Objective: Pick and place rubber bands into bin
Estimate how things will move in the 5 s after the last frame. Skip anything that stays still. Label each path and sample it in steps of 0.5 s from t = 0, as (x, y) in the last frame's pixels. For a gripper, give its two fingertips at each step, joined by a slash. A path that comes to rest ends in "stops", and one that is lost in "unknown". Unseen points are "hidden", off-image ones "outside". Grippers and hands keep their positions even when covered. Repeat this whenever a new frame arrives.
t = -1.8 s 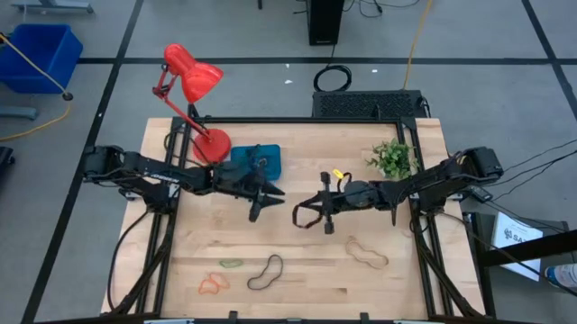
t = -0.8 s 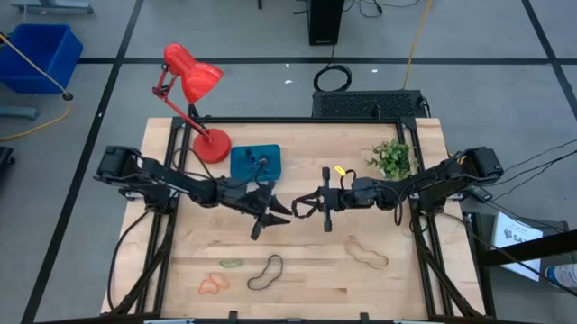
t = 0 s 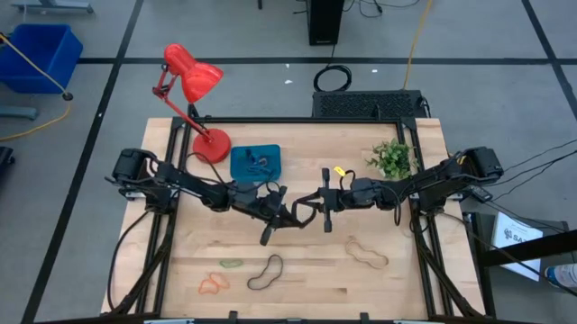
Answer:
thick black rubber band: (304, 213) (298, 214) (280, 211) (267, 181) (260, 164) hidden hidden hidden hidden hidden hidden
robot's left gripper: (301, 225)/(301, 225) (300, 225)/(300, 225) (292, 203)/(292, 204) (273, 166)/(273, 166) (266, 153)/(266, 153) (267, 161)/(267, 162) (269, 170)/(269, 171) (269, 168)/(270, 172) stops
robot's right gripper: (297, 200)/(297, 200) (297, 203)/(297, 199) (303, 217)/(303, 204) (325, 242)/(320, 230) (328, 247)/(322, 235) (330, 247)/(324, 235) (329, 241)/(325, 230) (329, 241)/(326, 230) (336, 240)/(333, 229) (337, 226)/(335, 213) (354, 241)/(355, 228)

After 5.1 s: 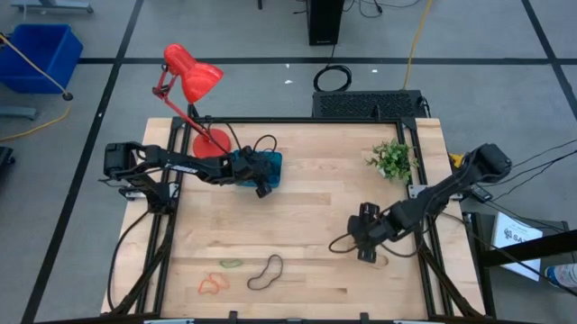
tan rubber band: (366, 254) (366, 254) (366, 254) (362, 249) (339, 229) (298, 220) (297, 219) stops
robot's left gripper: (268, 165)/(273, 174) (268, 165)/(273, 174) (268, 165)/(273, 174) (272, 163)/(277, 172) (279, 168)/(280, 179) (279, 181)/(279, 192) (286, 199)/(286, 210) (293, 211)/(292, 220) (298, 210)/(297, 220) (298, 213)/(298, 217) (298, 209)/(298, 210)
robot's right gripper: (354, 243)/(356, 230) (355, 247)/(356, 235) (353, 243)/(353, 239) (350, 240)/(350, 240) (328, 219)/(328, 219) (296, 213)/(296, 213) (291, 214)/(291, 214) stops

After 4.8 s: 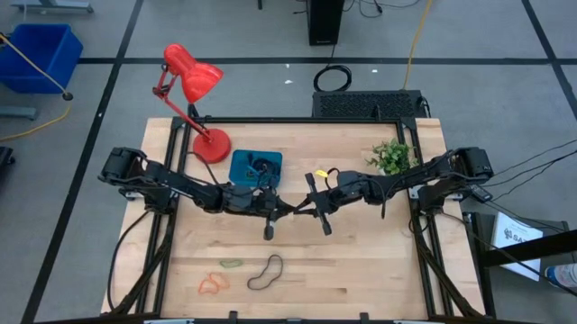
tan rubber band: (294, 216) (295, 214) (285, 197) (272, 178) (265, 171) stops
robot's left gripper: (298, 209)/(298, 210) (298, 210)/(298, 210) (294, 204)/(294, 204) (272, 168)/(272, 168) (258, 155)/(258, 155) (257, 163)/(257, 164) (255, 166)/(257, 168) (256, 164)/(258, 167) (257, 165)/(259, 168) (258, 166)/(260, 169) (259, 168)/(263, 173)
robot's right gripper: (290, 213)/(290, 213) (292, 218)/(289, 210) (297, 220)/(293, 208) (303, 221)/(300, 210) (304, 222)/(301, 211) stops

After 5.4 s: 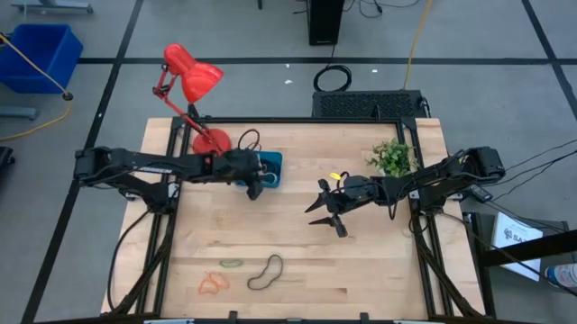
thin black rubber band: (266, 273) (266, 273) (266, 273) (266, 273) (265, 273) (265, 273) (263, 272) (260, 266) (257, 209) (258, 172) hidden
robot's left gripper: (263, 169)/(267, 177) (265, 217)/(264, 227) (266, 233)/(264, 244) (272, 248)/(270, 259) (275, 250)/(274, 261) (274, 249)/(273, 260) (274, 252)/(273, 255) (265, 252)/(265, 252) (263, 191)/(263, 192) (257, 154)/(257, 154) (260, 159)/(261, 160)

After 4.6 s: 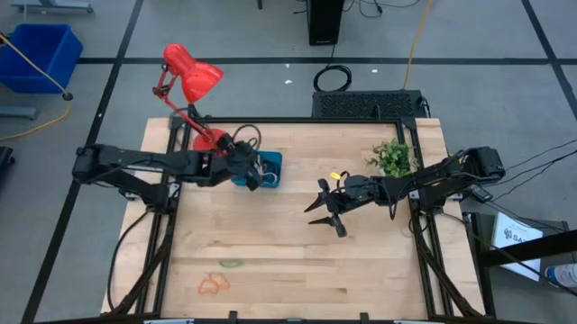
robot's left gripper: (258, 153)/(258, 153) (260, 163)/(261, 163) (260, 168)/(261, 169) (262, 166)/(264, 169) (262, 166)/(264, 170) (261, 160)/(267, 172) (260, 186)/(260, 201) (248, 229)/(245, 246) (244, 255)/(244, 271) (239, 255)/(241, 270) (237, 255)/(239, 270)

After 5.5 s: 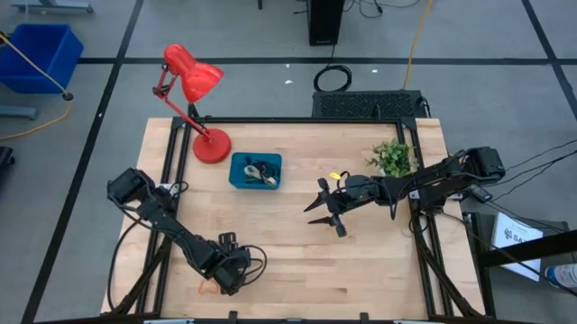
green rubber band: hidden hidden hidden hidden hidden (296, 217) (275, 187) (256, 172) (249, 171) stops
robot's left gripper: (240, 257)/(240, 272) (237, 258)/(239, 273) (237, 259)/(238, 270) (238, 264)/(238, 265) (256, 261)/(256, 261) (296, 219)/(296, 220) (278, 181)/(278, 181) (256, 166)/(256, 166) (247, 168)/(247, 168) (246, 169)/(248, 171) (245, 167)/(250, 173)

